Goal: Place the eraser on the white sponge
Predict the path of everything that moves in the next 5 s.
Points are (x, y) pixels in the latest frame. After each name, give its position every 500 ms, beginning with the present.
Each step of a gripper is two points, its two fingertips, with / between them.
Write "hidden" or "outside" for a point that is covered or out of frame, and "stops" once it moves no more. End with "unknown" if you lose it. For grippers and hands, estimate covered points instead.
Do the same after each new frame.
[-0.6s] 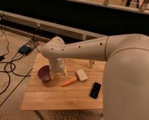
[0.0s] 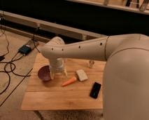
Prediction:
robot's right gripper: (52, 79)/(67, 78) (52, 79)/(67, 78) (52, 79)/(67, 78) (52, 79)/(67, 78) (54, 79)/(68, 77) (65, 77)/(78, 78) (73, 80)/(86, 83) (80, 82)/(92, 87) (84, 84)/(96, 89) (88, 86)/(100, 92) (89, 87)/(102, 92)

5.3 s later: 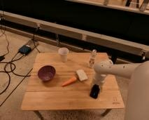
black eraser: (95, 90) (95, 90) (94, 86) (92, 82) (89, 77) (85, 71) (83, 69) (83, 71) (82, 73) stops
robot's right gripper: (90, 87)/(102, 92) (91, 88)/(102, 92) (94, 87)/(96, 88) (91, 78)/(91, 79) (86, 70)/(87, 70) (85, 67)/(85, 67) (83, 69)/(83, 69) (82, 71)/(83, 71) (79, 73)/(85, 73) (75, 72)/(89, 73) (76, 71)/(89, 71)

